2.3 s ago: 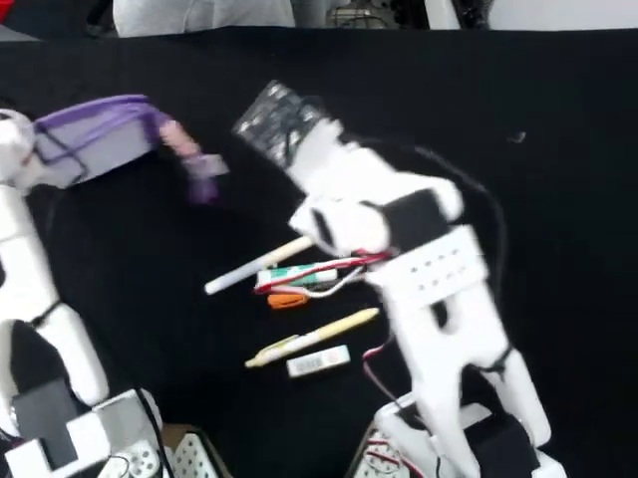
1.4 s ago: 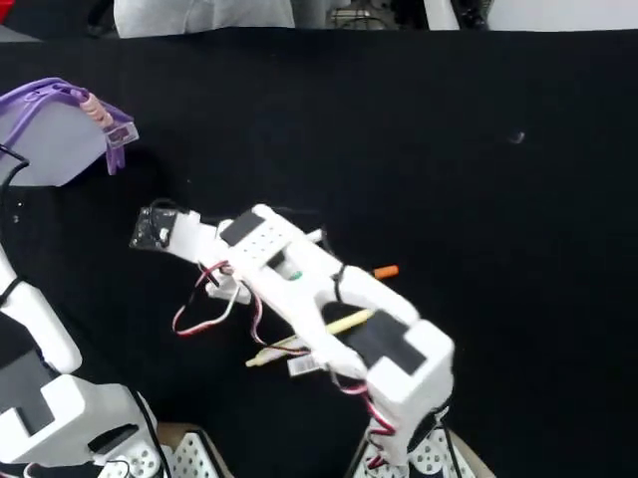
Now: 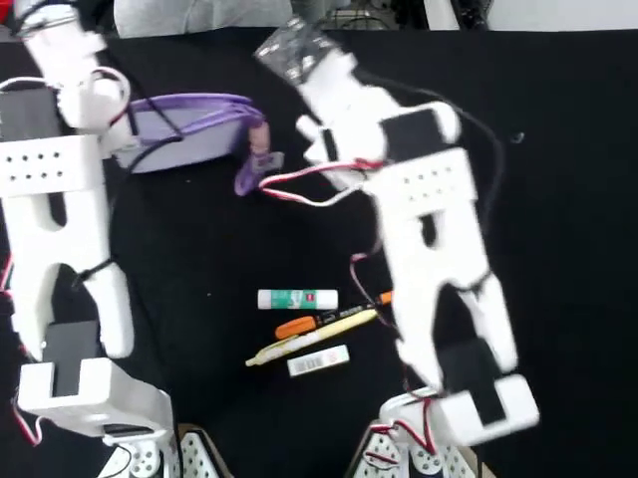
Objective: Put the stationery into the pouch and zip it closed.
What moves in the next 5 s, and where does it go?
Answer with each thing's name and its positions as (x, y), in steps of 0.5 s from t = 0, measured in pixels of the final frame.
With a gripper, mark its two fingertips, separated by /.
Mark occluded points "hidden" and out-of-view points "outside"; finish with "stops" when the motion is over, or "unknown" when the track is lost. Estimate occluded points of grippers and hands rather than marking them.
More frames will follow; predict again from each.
purple mesh zipper pouch: (186, 132) (224, 144) (236, 141) (235, 144) (235, 144) (231, 144) (224, 142) (190, 132) (139, 116) (128, 107) (123, 101)
white and cream pen: (330, 154) (363, 92) (319, 98) (296, 111) (277, 111) (246, 116) (222, 135) (190, 139) (153, 133) (145, 125) (142, 120)
left gripper: (132, 145)/(136, 139) (169, 149)/(173, 143) (180, 147)/(184, 141) (182, 151)/(186, 145) (183, 151)/(187, 145) (179, 151)/(183, 145) (168, 149)/(172, 143) (135, 145)/(139, 139) (88, 139)/(92, 133) (73, 128)/(77, 122) (66, 120)/(70, 114)
right gripper: (315, 149)/(327, 139) (344, 88)/(365, 76) (298, 76)/(323, 66) (286, 94)/(317, 87) (272, 96)/(306, 92) (248, 94)/(285, 80) (246, 93)/(301, 62) (257, 174)/(308, 134) (277, 309)/(309, 266) (272, 360)/(281, 321) (269, 369)/(273, 333)

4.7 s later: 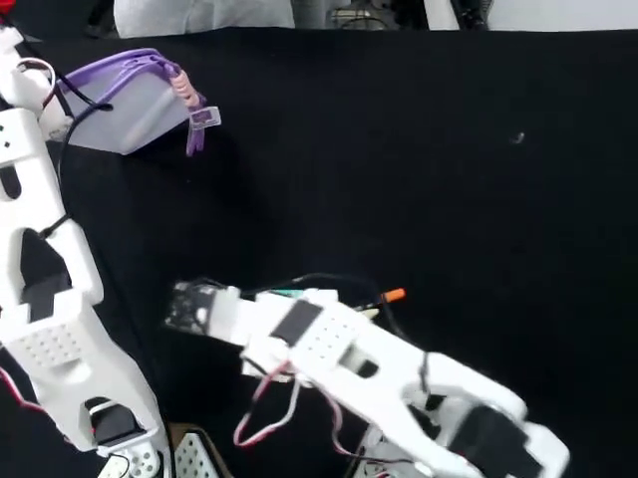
purple mesh zipper pouch: (126, 103) (121, 100) (121, 100) (121, 100) (121, 100) (125, 101) (150, 111) (162, 111) (175, 116) (190, 138) (199, 152)
yellow pen: (312, 338) (312, 338) (312, 338) (312, 338) (313, 348) (309, 354) hidden hidden (212, 147) (235, 117) (248, 99)
left gripper: (70, 122)/(74, 116) (64, 118)/(68, 113) (64, 118)/(68, 113) (64, 118)/(68, 113) (64, 118)/(68, 113) (70, 119)/(74, 114) (102, 126)/(106, 121) (117, 129)/(121, 123) (132, 134)/(136, 128) (142, 145)/(146, 139) (147, 151)/(151, 145)
right gripper: (271, 366)/(276, 329) (267, 370)/(271, 337) (270, 368)/(271, 338) (273, 366)/(270, 340) (269, 356)/(268, 344) (250, 354)/(251, 342) (233, 275)/(239, 263) (207, 210)/(219, 193) (193, 151)/(210, 132) (229, 122)/(248, 103) (244, 109)/(267, 88)

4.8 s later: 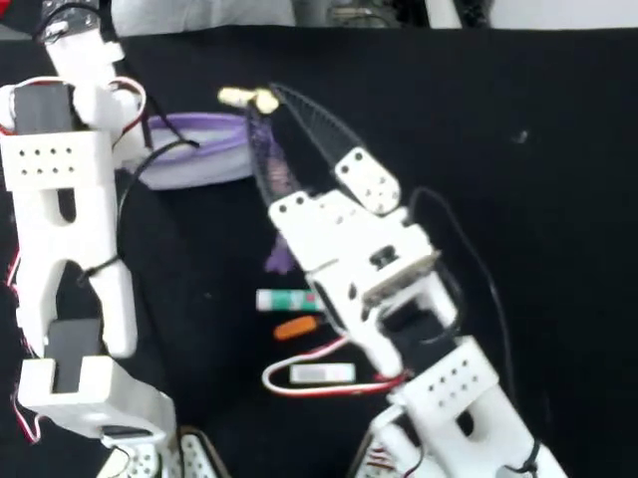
purple mesh zipper pouch: (199, 151) (199, 152) (199, 153) (199, 153) (182, 143) (164, 133) (150, 125) stops
yellow pen: (248, 99) hidden hidden hidden hidden hidden (166, 145) stops
orange and black marker: (340, 314) (340, 314) (340, 314) (340, 314) (340, 314) (340, 314) (340, 313) (339, 309) (338, 305) (336, 295) (328, 260)
green and white glue stick: (297, 299) (297, 299) (297, 299) (297, 299) (297, 299) (297, 299) (297, 298) (297, 295) (297, 291) (296, 284) (296, 284)
left gripper: (148, 151)/(152, 145) (147, 151)/(151, 145) (146, 151)/(150, 145) (146, 151)/(150, 145) (123, 142)/(127, 137) (101, 134)/(105, 128) (84, 126)/(88, 121) stops
right gripper: (250, 104)/(271, 86) (236, 117)/(262, 92) (221, 131)/(252, 99) (206, 144)/(242, 106) (261, 213)/(285, 174) (315, 281)/(327, 242) (358, 333)/(360, 295) (356, 322)/(355, 289) (353, 311)/(350, 283) (354, 300)/(352, 286) (349, 265)/(349, 252)

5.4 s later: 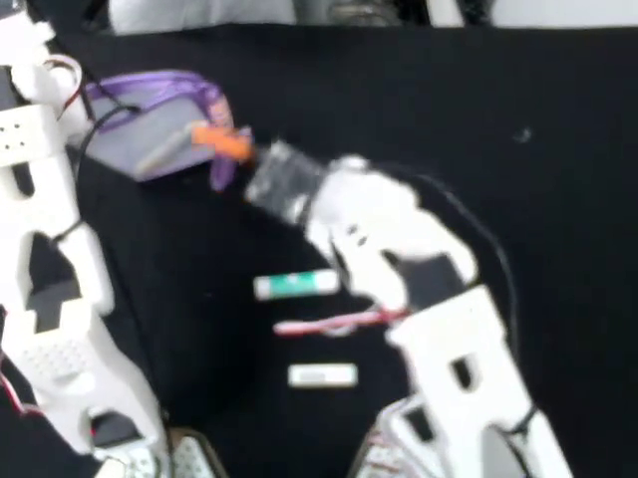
purple mesh zipper pouch: (155, 125) (164, 127) (174, 128) (174, 128) (174, 129) (174, 129) (174, 129) (174, 129) (174, 129) (171, 129) (155, 121)
white and cream pen: (169, 149) (176, 151) (182, 153) (182, 153) (182, 153) (182, 153) (182, 153) (182, 153) (182, 153) (180, 153) (168, 147)
yellow pen: (167, 146) (173, 149) (179, 151) (179, 151) (179, 151) (179, 151) (179, 151) (179, 151) (179, 151) (177, 151) (165, 145)
orange and black marker: (281, 162) (273, 102) (264, 42) (211, 42) (199, 48) (197, 48) (217, 98) (169, 111) hidden hidden (158, 133)
left gripper: (90, 123)/(94, 117) (106, 123)/(110, 117) (122, 123)/(126, 117) (123, 124)/(127, 118) (124, 125)/(128, 119) (123, 126)/(127, 121) (123, 126)/(127, 121) (122, 126)/(126, 121) (121, 126)/(125, 121) (113, 126)/(117, 121) (89, 123)/(93, 117)
right gripper: (290, 174)/(298, 161) (268, 121)/(283, 109) (245, 68)/(268, 56) (195, 63)/(217, 56) (183, 67)/(204, 63) (181, 69)/(201, 65) (169, 79)/(192, 64) (153, 78)/(178, 60) (165, 57)/(195, 40) (222, 73)/(254, 55) (277, 147)/(310, 123)

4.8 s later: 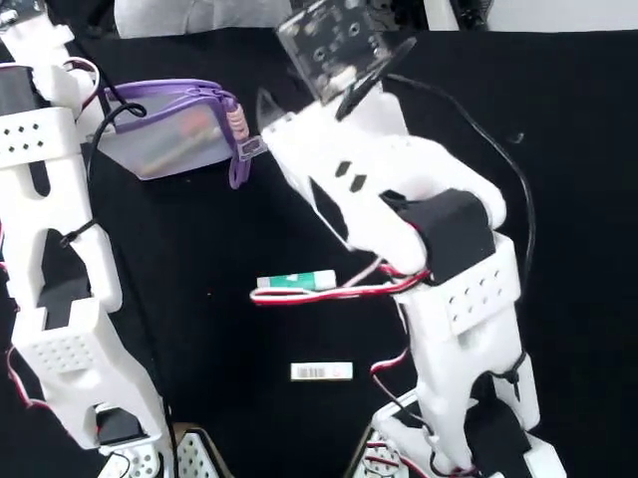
purple mesh zipper pouch: (168, 128) (135, 109) (126, 103) (126, 103) (126, 103) (135, 106) (180, 122) (225, 138) (252, 148) stops
white and cream pen: (178, 153) (157, 135) (153, 128) (153, 127) (153, 127) (157, 130) (180, 144) (217, 158) (242, 168) stops
yellow pen: (175, 151) (153, 133) (148, 127) (148, 126) (148, 126) (153, 129) (177, 140) (215, 154) (241, 164) stops
orange and black marker: (167, 137) (144, 128) (139, 123) (139, 122) (139, 122) (144, 124) (169, 131) (209, 142) (235, 148) stops
green and white glue stick: (296, 284) (296, 284) (296, 284) (296, 284) hidden hidden (323, 147) (338, 119) (337, 102) (307, 109) (277, 110)
left gripper: (108, 126)/(112, 121) (66, 121)/(70, 115) (56, 117)/(60, 111) (56, 116)/(60, 111) (56, 117)/(60, 111) (68, 119)/(72, 113) (128, 127)/(132, 121) (175, 139)/(179, 133) (203, 148)/(207, 142) stops
right gripper: (262, 90)/(295, 70) (285, 229)/(307, 200) (283, 286)/(292, 255) (280, 299)/(280, 267) (277, 295)/(276, 269) (280, 270)/(281, 250) (303, 169)/(321, 153) (326, 108)/(358, 99) (332, 85)/(371, 84) (305, 99)/(341, 99) (272, 98)/(305, 94)

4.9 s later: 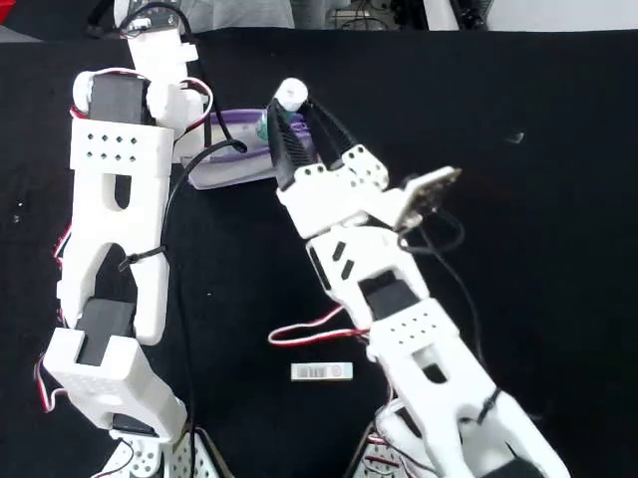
purple mesh zipper pouch: (252, 148) (252, 147) (242, 147) (197, 140) (183, 134) (183, 134) (183, 134) (183, 134) (183, 134) (183, 134) (206, 138)
white and cream pen: (242, 168) (242, 168) (238, 167) (215, 159) (206, 155) (206, 155) (206, 155) (206, 155) (206, 155) (206, 155) (220, 161)
yellow pen: (241, 164) (241, 164) (236, 163) (213, 157) (204, 153) (204, 153) (204, 153) (204, 153) (204, 153) (204, 153) (218, 158)
orange and black marker: (237, 148) hidden hidden (208, 150) (198, 146) (198, 146) (198, 146) (198, 146) (198, 146) (198, 146) (213, 151)
green and white glue stick: (280, 110) (261, 118) (221, 145) (193, 160) (187, 158) (187, 158) (187, 158) (187, 158) (187, 158) (187, 158) (198, 161)
left gripper: (205, 149)/(209, 143) (204, 149)/(208, 143) (188, 147)/(192, 141) (138, 137)/(142, 131) (123, 130)/(127, 124) (123, 129)/(127, 123) (123, 129)/(127, 123) (123, 129)/(127, 123) (123, 129)/(127, 123) (123, 129)/(127, 123) (152, 132)/(156, 126)
right gripper: (274, 100)/(306, 97) (268, 93)/(304, 83) (274, 107)/(318, 83) (284, 214)/(325, 174) (304, 340)/(322, 302) (311, 380)/(315, 342) (315, 387)/(316, 354) (314, 384)/(314, 359) (299, 360)/(301, 341) (276, 315)/(283, 296) (277, 209)/(295, 192)

